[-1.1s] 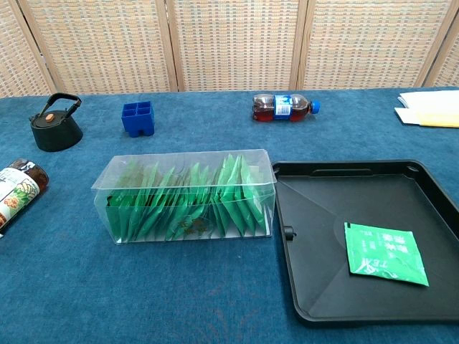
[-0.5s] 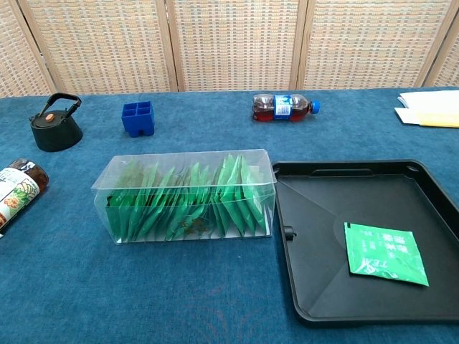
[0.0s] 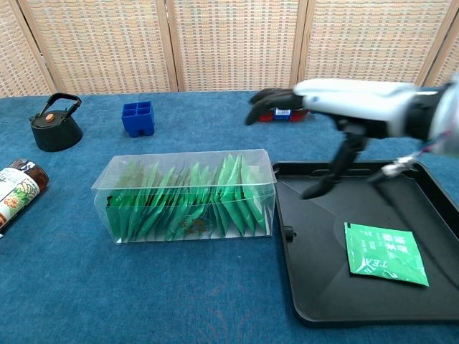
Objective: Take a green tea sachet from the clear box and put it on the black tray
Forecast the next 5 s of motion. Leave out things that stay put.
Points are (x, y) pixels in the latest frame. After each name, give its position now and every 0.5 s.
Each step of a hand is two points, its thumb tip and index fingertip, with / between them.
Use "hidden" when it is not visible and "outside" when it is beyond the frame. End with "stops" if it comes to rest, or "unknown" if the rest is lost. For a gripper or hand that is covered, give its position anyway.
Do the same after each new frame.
clear plastic box with hinged lid: (186, 196) (186, 196) (186, 196) (185, 191) (183, 172) (184, 161) (186, 165) (188, 178) stops
green tea sachet: (232, 195) (232, 195) (232, 195) (231, 195) (230, 192) (230, 186) (232, 191) stops
five-fingered robot hand: (303, 196)/(247, 123) (225, 204)/(185, 140) (205, 196)/(173, 142) (200, 177)/(178, 144) (198, 123)/(186, 115) (215, 108)/(208, 102) (218, 113)/(212, 118) (218, 113)/(207, 96) (220, 132)/(203, 100) (227, 164)/(208, 138) (227, 184)/(207, 160)

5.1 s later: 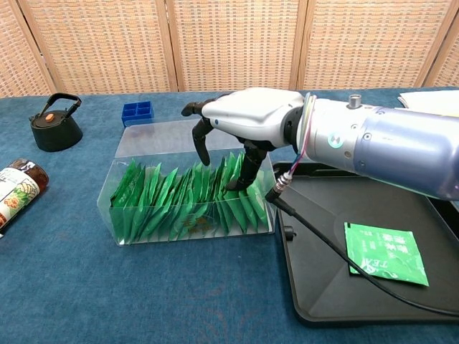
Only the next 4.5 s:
green tea sachet: (234, 193) (234, 193) (234, 193) (235, 193) (237, 193) (235, 188) (225, 167) (256, 111) (366, 144) (378, 215)
five-fingered robot hand: (227, 187)/(207, 164) (225, 189)/(209, 171) (226, 190)/(214, 178) (229, 189)/(222, 181) (232, 187)/(227, 182) (230, 184)/(225, 178) (217, 159)/(214, 153) (252, 93)/(249, 85) (377, 126)/(374, 122) (446, 122)/(405, 79)

